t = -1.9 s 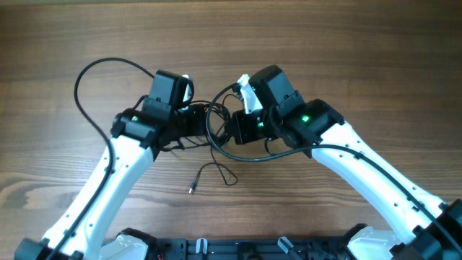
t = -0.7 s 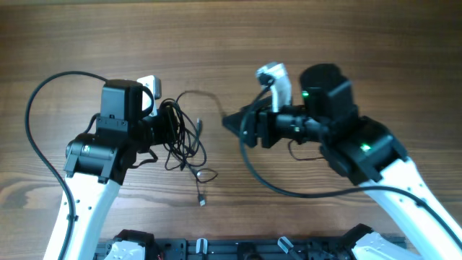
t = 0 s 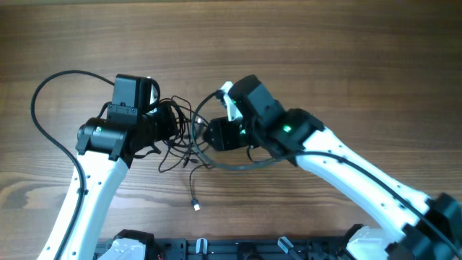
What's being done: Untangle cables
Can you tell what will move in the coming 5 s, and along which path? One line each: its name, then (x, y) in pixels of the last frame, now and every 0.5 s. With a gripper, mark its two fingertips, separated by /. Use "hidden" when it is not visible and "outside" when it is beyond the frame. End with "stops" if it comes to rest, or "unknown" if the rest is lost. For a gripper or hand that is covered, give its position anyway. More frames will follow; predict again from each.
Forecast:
thick black cable: (182, 143) (185, 148) (189, 144) (188, 142) (186, 140) (185, 137) (200, 147) (207, 150) (209, 146) (211, 138) (209, 129)
thin black cable: (182, 134) (182, 142) (183, 137) (182, 135) (181, 133) (180, 131) (198, 142) (205, 146) (203, 142) (200, 134) (199, 128)
thin black cable: (179, 142) (180, 152) (180, 148) (180, 146) (180, 145) (179, 143) (192, 152) (197, 156) (197, 151) (198, 143) (198, 135)
robot's left gripper: (169, 122)/(169, 122) (169, 127)/(170, 127) (175, 125)/(175, 125) (178, 125)/(178, 125) (179, 129)/(180, 129) (171, 122)/(171, 122) (204, 137)/(204, 137) (205, 136)/(206, 136) (205, 135)/(205, 135) (190, 129)/(190, 129) (188, 111)/(188, 111)
robot's right gripper: (205, 136)/(218, 134) (225, 115)/(241, 115) (199, 135)/(217, 125) (220, 131)/(236, 131) (236, 125)/(245, 126) (229, 111)/(247, 101) (208, 135)/(219, 111) (217, 144)/(225, 126) (212, 148)/(215, 139) (288, 98)/(288, 98) (257, 94)/(277, 84)

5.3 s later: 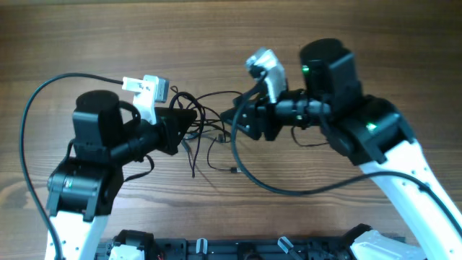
thick black cable: (202, 123) (208, 126) (219, 126) (226, 126) (227, 126) (233, 122) (231, 118) (217, 126) (218, 129) (213, 125) (211, 123)
thin black cable: (199, 124) (202, 124) (212, 128) (220, 130) (220, 130) (215, 122) (201, 112) (194, 119) (197, 122) (190, 116) (188, 113)
thin black cable: (198, 130) (203, 131) (216, 127) (225, 125) (225, 125) (220, 117) (205, 109) (197, 118) (200, 120) (193, 114) (190, 110)
robot's left gripper: (195, 112)/(195, 112) (198, 112)/(198, 112) (186, 116)/(199, 115) (192, 113)/(206, 109) (197, 99)/(208, 96) (193, 98)/(193, 98) (156, 95)/(156, 95) (179, 103)/(179, 103) (183, 105)/(183, 105) (182, 105)/(182, 105) (146, 96)/(146, 96)
robot's right gripper: (221, 117)/(232, 104) (204, 117)/(210, 114) (243, 110)/(243, 110) (229, 115)/(229, 115) (228, 117)/(228, 117) (253, 119)/(253, 119) (296, 107)/(298, 107) (228, 104)/(245, 98) (212, 110)/(219, 110) (190, 120)/(195, 120) (202, 116)/(205, 117)

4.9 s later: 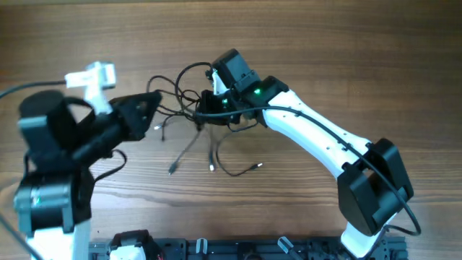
thick black cable: (209, 123) (217, 122) (224, 121) (221, 122) (218, 122) (215, 123) (237, 123) (259, 124) (249, 120) (231, 116) (229, 122)
thin black cable: (184, 112) (202, 118) (220, 124) (218, 125) (216, 126) (214, 126) (217, 121) (220, 115) (212, 112) (201, 108) (205, 114)
thin black cable: (188, 108) (201, 118) (215, 129) (214, 130) (213, 132) (212, 134) (219, 129) (226, 124) (220, 120) (211, 116) (216, 123)
robot's left gripper: (159, 94)/(159, 94) (130, 109)/(130, 109) (145, 107)/(165, 105) (217, 110)/(229, 116) (223, 108)/(223, 108) (215, 104)/(215, 104) (195, 99)/(195, 99) (181, 99)/(181, 99) (173, 95)/(173, 95) (182, 86)/(182, 86) (182, 87)/(182, 87)
robot's right gripper: (196, 117)/(199, 117) (231, 113)/(232, 113) (242, 103)/(242, 103) (236, 110)/(237, 110) (246, 115)/(258, 114) (226, 111)/(239, 109) (234, 118)/(234, 118) (327, 133)/(327, 133) (283, 111)/(303, 110) (224, 118)/(239, 109) (200, 134)/(210, 127)

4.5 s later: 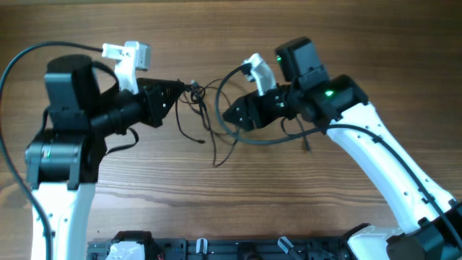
thick black cable: (231, 116) (229, 122) (228, 128) (228, 130) (229, 131) (231, 132) (235, 134) (245, 130) (275, 119) (288, 113) (296, 114)
thin black cable: (201, 108) (205, 114) (209, 119) (210, 123) (210, 125) (209, 128) (207, 131) (202, 153) (209, 157) (203, 148) (188, 129)
thin black cable: (211, 116) (216, 123) (222, 131) (224, 134) (224, 134) (223, 134) (220, 134) (225, 144) (235, 143) (219, 127) (188, 101)
robot's left gripper: (182, 86)/(182, 86) (182, 87)/(182, 87) (158, 105)/(188, 98) (194, 106)/(210, 105) (211, 110)/(221, 111) (206, 106)/(206, 106) (203, 108)/(205, 108) (205, 118)/(220, 121) (238, 146)/(251, 164) (244, 153)/(244, 153) (148, 85)/(149, 85)
robot's right gripper: (224, 118)/(239, 109) (200, 134)/(210, 127) (217, 125)/(217, 125) (221, 128)/(222, 128) (222, 127)/(222, 127) (234, 128)/(234, 128) (223, 116)/(223, 116) (261, 102)/(261, 102) (311, 76)/(311, 76) (318, 78)/(318, 78) (403, 84)/(403, 84)

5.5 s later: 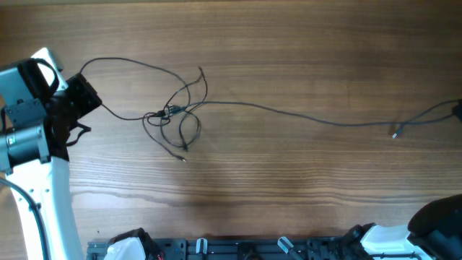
thick black cable: (321, 121) (350, 130) (315, 105) (295, 98) (274, 92) (255, 87) (193, 93) (104, 105) (32, 116) stops
thin black cable: (177, 126) (148, 134) (188, 142) (193, 145) (193, 142) (193, 134) stops
thin black cable: (153, 100) (141, 112) (208, 128) (222, 152) (225, 160) stops
robot's left gripper: (89, 87)/(89, 87) (110, 81)/(110, 81) (199, 95)/(228, 103) (253, 95)/(268, 122) (283, 105)/(287, 126) (279, 91)/(279, 91) outside (6, 41)/(7, 39) (13, 89)/(30, 53) (163, 133)/(183, 127) (195, 148)/(208, 146)
robot's right gripper: (456, 107)/(456, 108) (420, 80)/(420, 80) (356, 68)/(356, 68) (297, 52)/(297, 52) (295, 47)/(295, 47) (294, 49)/(306, 53) (283, 65)/(309, 79) (281, 77)/(308, 86) (281, 80)/(308, 86) stops

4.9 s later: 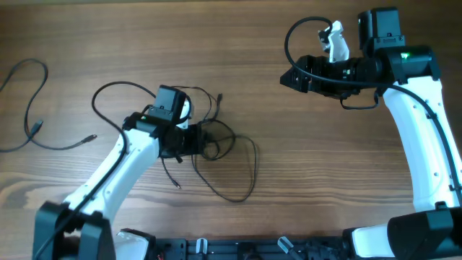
thin black cable: (193, 131) (195, 130) (201, 124) (204, 118) (190, 109) (188, 105) (198, 111) (226, 129) (243, 141) stops
thin black cable: (224, 160) (221, 158) (214, 150) (206, 141) (198, 129) (198, 122) (212, 124) (218, 142) (218, 157) (214, 160) (214, 160)
robot's left gripper: (189, 147)/(204, 145) (201, 150)/(205, 150) (205, 125)/(205, 125) (200, 115)/(200, 115) (172, 98)/(172, 98) (163, 88)/(163, 88) (134, 105)/(148, 73) (172, 104)/(202, 102) (214, 116)/(228, 131) (220, 124)/(229, 140) (232, 141)/(237, 151)
robot's right gripper: (282, 81)/(308, 87) (283, 83)/(309, 89) (271, 86)/(297, 88) (240, 103)/(263, 99) (224, 111)/(249, 108) (183, 132)/(207, 122) (207, 120)/(207, 120) (227, 104)/(227, 104) (225, 111)/(225, 111) stops

